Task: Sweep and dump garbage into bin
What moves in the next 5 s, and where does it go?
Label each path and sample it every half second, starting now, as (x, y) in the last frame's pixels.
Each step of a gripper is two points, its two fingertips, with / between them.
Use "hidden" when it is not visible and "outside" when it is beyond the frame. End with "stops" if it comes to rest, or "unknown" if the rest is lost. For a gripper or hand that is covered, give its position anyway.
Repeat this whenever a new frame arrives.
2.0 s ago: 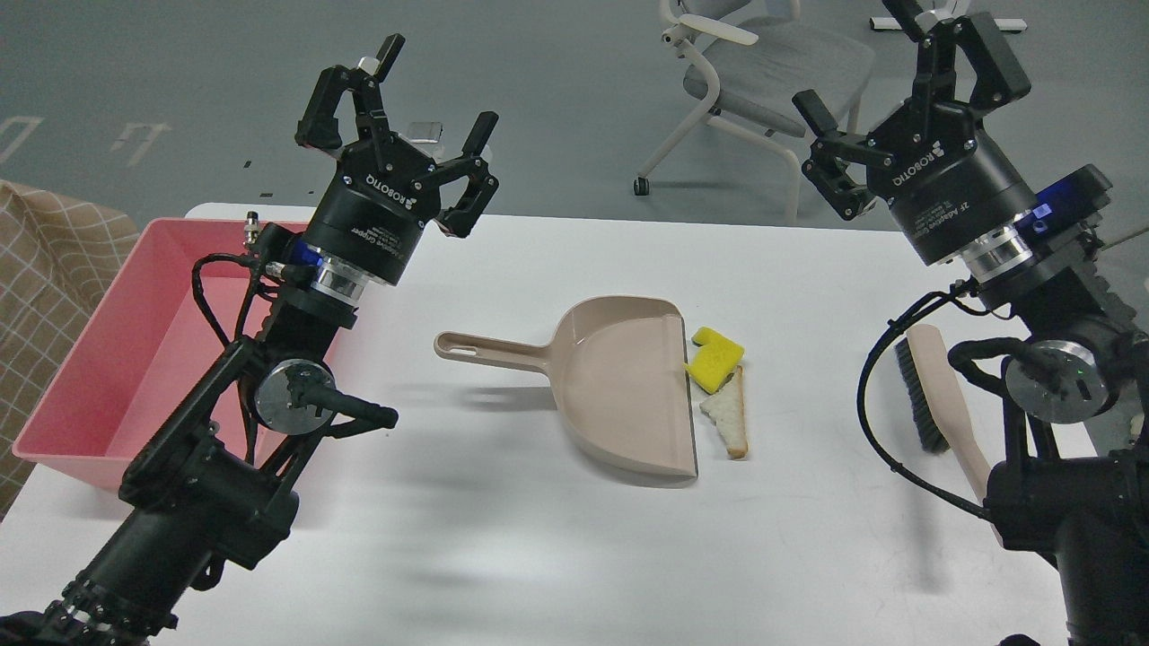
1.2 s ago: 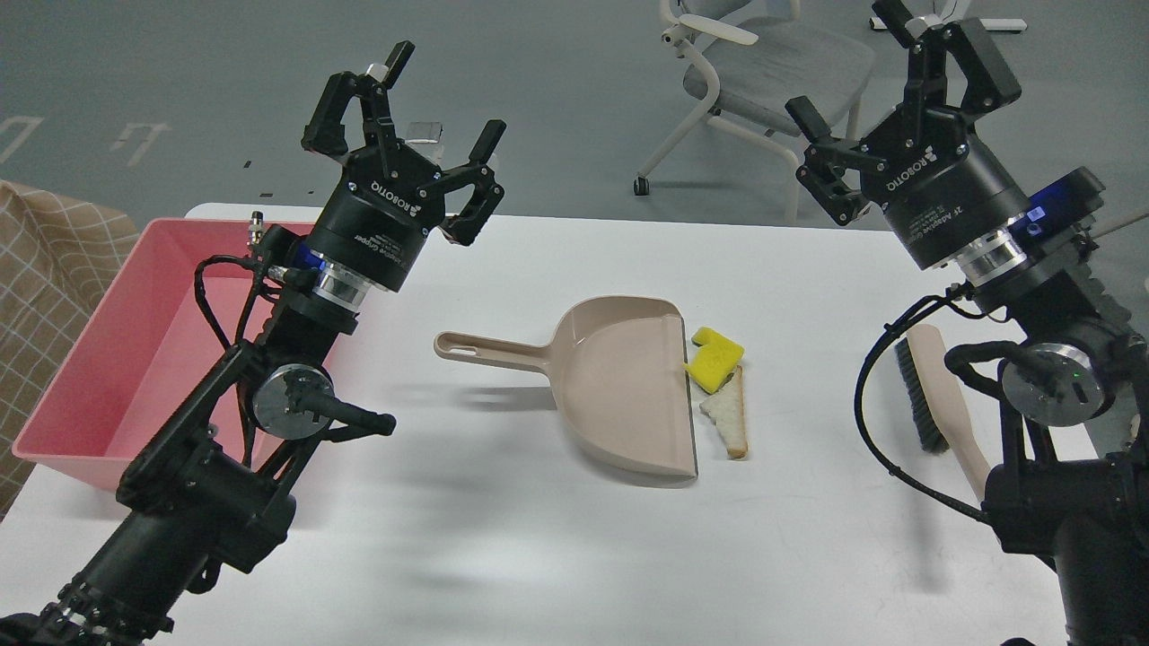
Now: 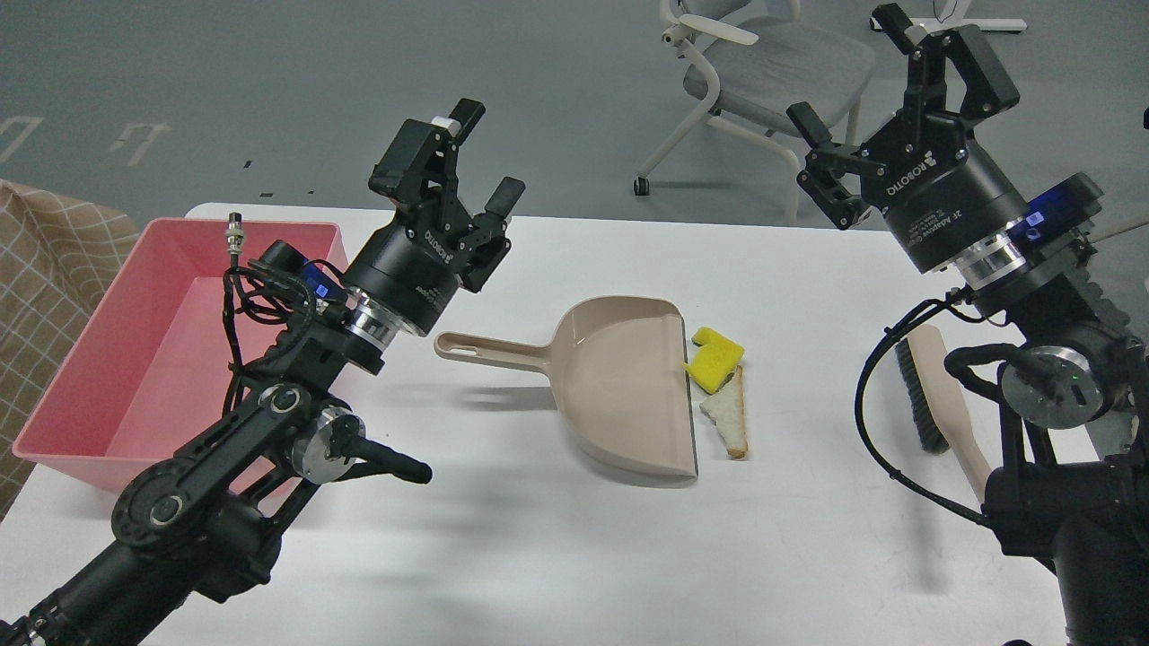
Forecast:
robot's left gripper: (478, 103)/(519, 174) (475, 246)/(496, 308) (483, 315)/(491, 370) (499, 351)/(499, 404) (484, 329)/(481, 379) (508, 323)/(504, 373) (516, 312)/(510, 361) (521, 311)/(513, 360) (517, 308)/(509, 356) (523, 317)/(517, 349) (526, 330)/(523, 341)

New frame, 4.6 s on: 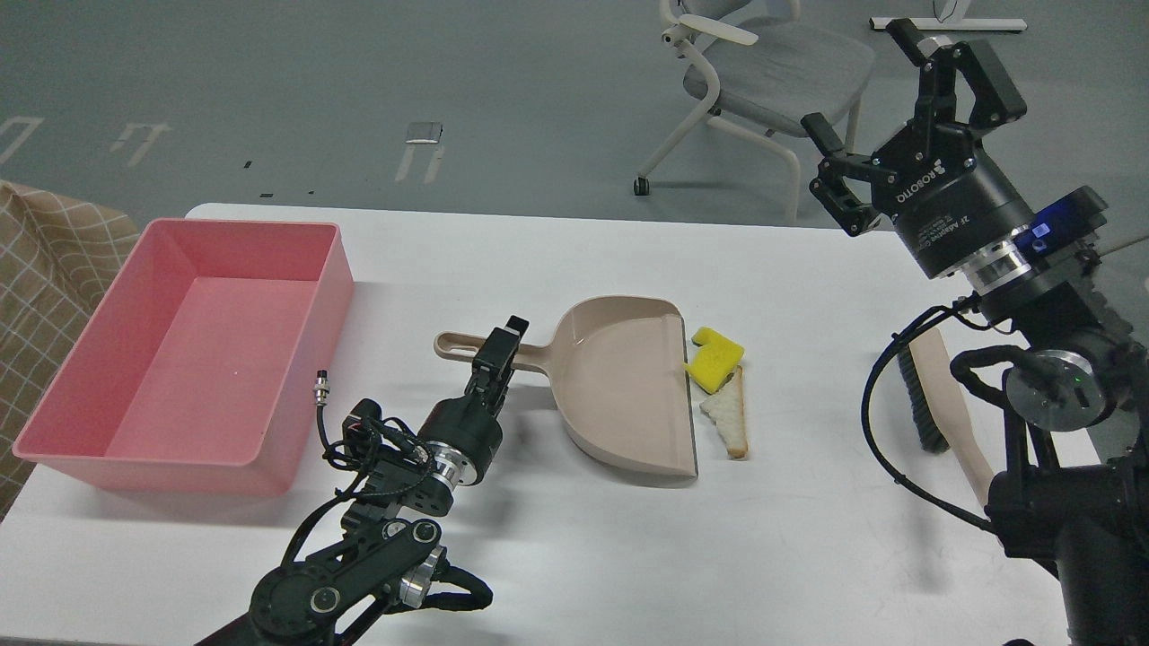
robot's left gripper: (525, 324)/(520, 346) (526, 330)/(523, 341) (527, 326)/(525, 336) (547, 334)/(544, 342) (533, 325)/(530, 333) (528, 328)/(524, 336) (520, 327)/(516, 335) (526, 339)/(521, 347) (543, 342)/(538, 348) stops
robot's right gripper: (899, 22)/(815, 110) (898, 23)/(814, 110) (897, 22)/(813, 110) (966, 25)/(893, 116) outside/(936, 85) (1043, 81)/(1019, 158) (1144, 29)/(1111, 100) outside/(1134, 118) (1125, 192)/outside (1004, 344)/(1062, 357) (987, 368)/(1045, 381)

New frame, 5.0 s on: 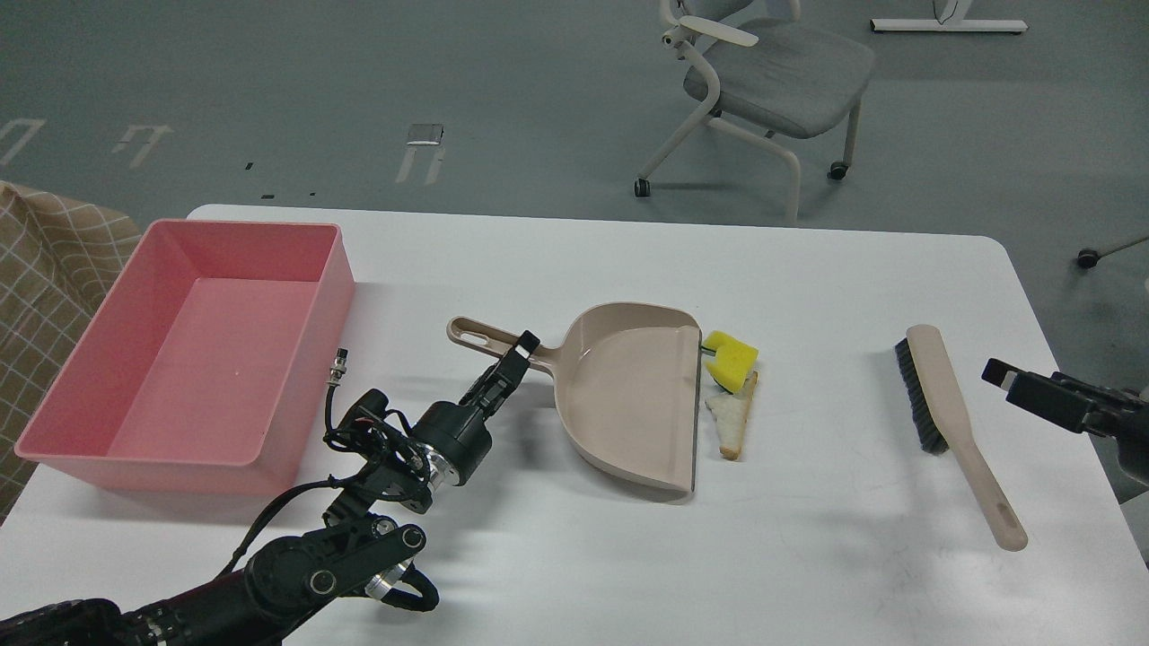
beige dustpan: (614, 389) (610, 386) (601, 380) stops
robot's left gripper: (539, 348)/(532, 354) (537, 345)/(531, 351) (527, 335)/(521, 341) (517, 331)/(511, 336) (528, 343)/(522, 347) (530, 344)/(524, 348) (533, 344)/(527, 348) (533, 339)/(527, 343) stops
robot's right gripper: (989, 369)/(1047, 382) (982, 371)/(1040, 387) (984, 358)/(1042, 375) (973, 369)/(1029, 388) (941, 394)/(997, 411) (921, 423)/(981, 433) (920, 423)/(979, 430) (924, 438)/(962, 440) (922, 437)/(955, 438) (918, 436)/(945, 438) (918, 435)/(934, 436)

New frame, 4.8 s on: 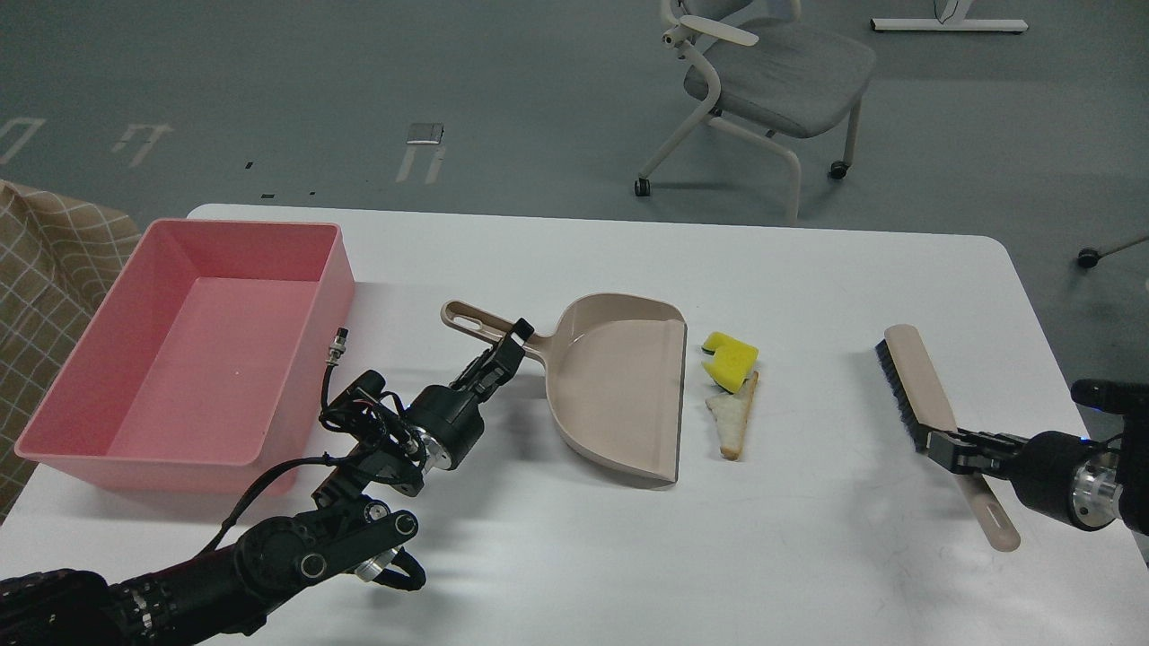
beige hand brush: (939, 427) (941, 429) (919, 420) (849, 431) (776, 439) (720, 411) (673, 370) (666, 358) (749, 350) (808, 361) (814, 376)
yellow sponge piece: (729, 361) (729, 361) (729, 361) (729, 361) (727, 361) (688, 350) (643, 336) (640, 334) (641, 335) (642, 333) (651, 329)
bread slice piece: (732, 415) (732, 415) (732, 415) (732, 415) (729, 415) (693, 406) (656, 395) (654, 393) (654, 390) (655, 386) (662, 383)
robot's left gripper: (533, 335)/(527, 339) (534, 333)/(528, 337) (534, 330)/(528, 334) (535, 329)/(529, 333) (534, 327)/(528, 332) (529, 326)/(523, 330) (529, 324)/(523, 329) (531, 329)/(531, 329) (526, 328)/(526, 328) (521, 314)/(521, 314) (532, 298)/(532, 298)
robot's right gripper: (917, 433)/(935, 434) (914, 436)/(930, 437) (886, 420)/(899, 426) (803, 426)/(814, 433) (747, 436)/(756, 445) (678, 426)/(685, 437) (639, 364)/(646, 375) (638, 349)/(645, 360) (708, 338)/(714, 349) (789, 357)/(794, 369) (789, 369)/(795, 381)

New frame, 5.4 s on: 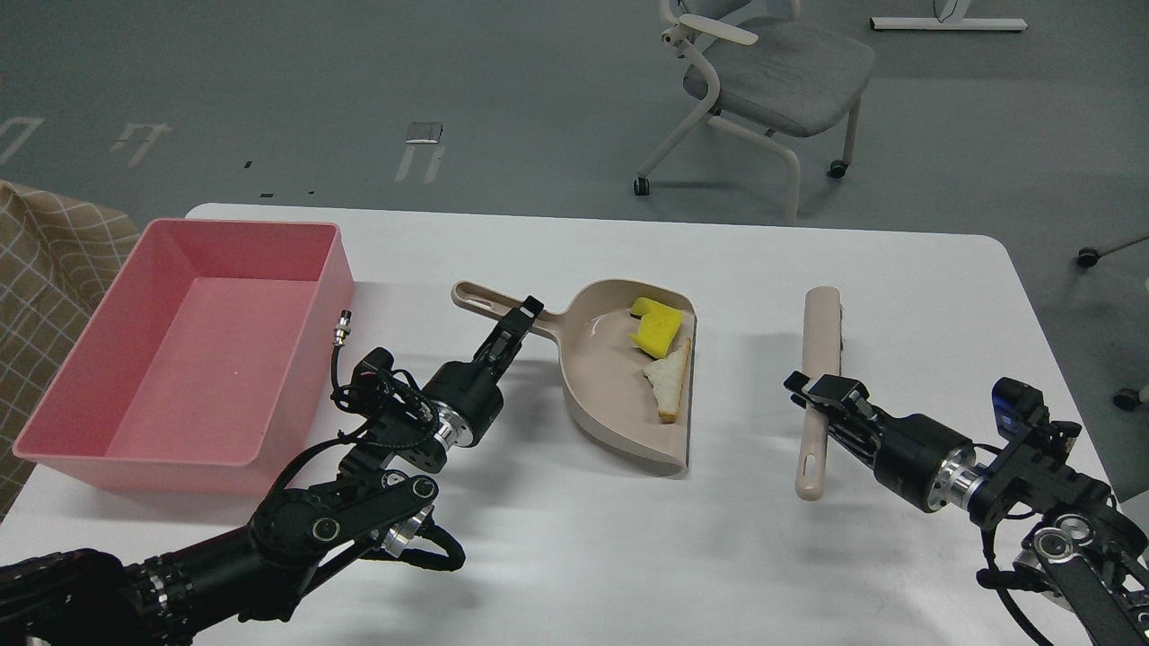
beige dustpan: (610, 364) (615, 326) (621, 279) (612, 248) (583, 203) (544, 187) (493, 182) (437, 176) (384, 174) (325, 179) (260, 208)
beige hand brush: (819, 388) (821, 391) (824, 389) (845, 332) (854, 311) (853, 305) (852, 302) (850, 299) (850, 296) stops
yellow sponge piece: (657, 327) (658, 287) (662, 239) (653, 209) (625, 162) (585, 146) (535, 140) (482, 134) (430, 135) (366, 141) (303, 172)
bread slice piece: (668, 380) (676, 335) (685, 283) (676, 252) (650, 204) (614, 190) (565, 186) (511, 181) (461, 182) (402, 188) (340, 219)
robot's left gripper: (538, 307)/(538, 307) (548, 287)/(548, 287) (533, 246)/(533, 246) (526, 220)/(526, 220) (498, 179)/(498, 179) (444, 150)/(444, 150) (394, 173)/(394, 173) (339, 145)/(339, 145) (278, 138)/(278, 138) (215, 145)/(215, 145) (154, 164)/(154, 164)
robot's right gripper: (790, 377)/(795, 389) (791, 383)/(796, 395) (794, 380)/(800, 392) (815, 321)/(819, 334) (826, 296)/(829, 309) (825, 291)/(829, 305) (820, 285)/(824, 299) (820, 285)/(824, 299) (821, 283)/(825, 297) (821, 281)/(825, 296) (823, 273)/(827, 288)

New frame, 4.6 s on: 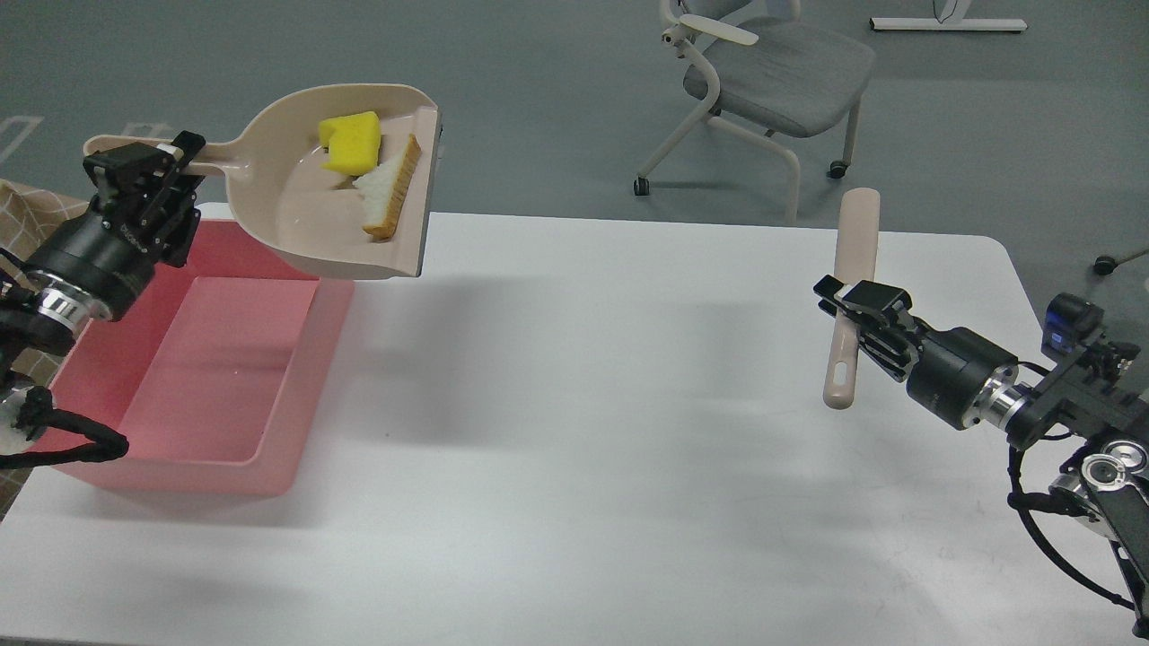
beige dustpan: (311, 179) (244, 217) (196, 240) (162, 254) (126, 235) (118, 206) (94, 205) (83, 172) (71, 147) (72, 133) (79, 119)
beige hand brush: (851, 294) (853, 285) (854, 279) (853, 269) (856, 271) (855, 281) (857, 284) (861, 285) stops
yellow sponge piece: (350, 142) (289, 181) (240, 207) (205, 223) (171, 203) (165, 173) (139, 172) (130, 140) (119, 115) (119, 101) (125, 87)
bread slice piece: (388, 188) (325, 228) (277, 250) (242, 263) (212, 246) (206, 218) (182, 217) (174, 179) (165, 153) (168, 143) (172, 133)
robot's left gripper: (197, 146)/(197, 146) (134, 179)/(134, 179) (79, 196)/(79, 196) (42, 222)/(42, 222) (7, 199)/(7, 199) (3, 156)/(3, 156) outside outside outside outside outside
robot's right gripper: (821, 279)/(825, 293) (823, 272)/(827, 287) (818, 269)/(822, 283) (823, 254)/(827, 269) (828, 259)/(832, 274) (826, 270)/(830, 285) (828, 271)/(833, 286) (832, 272)/(837, 287) stops

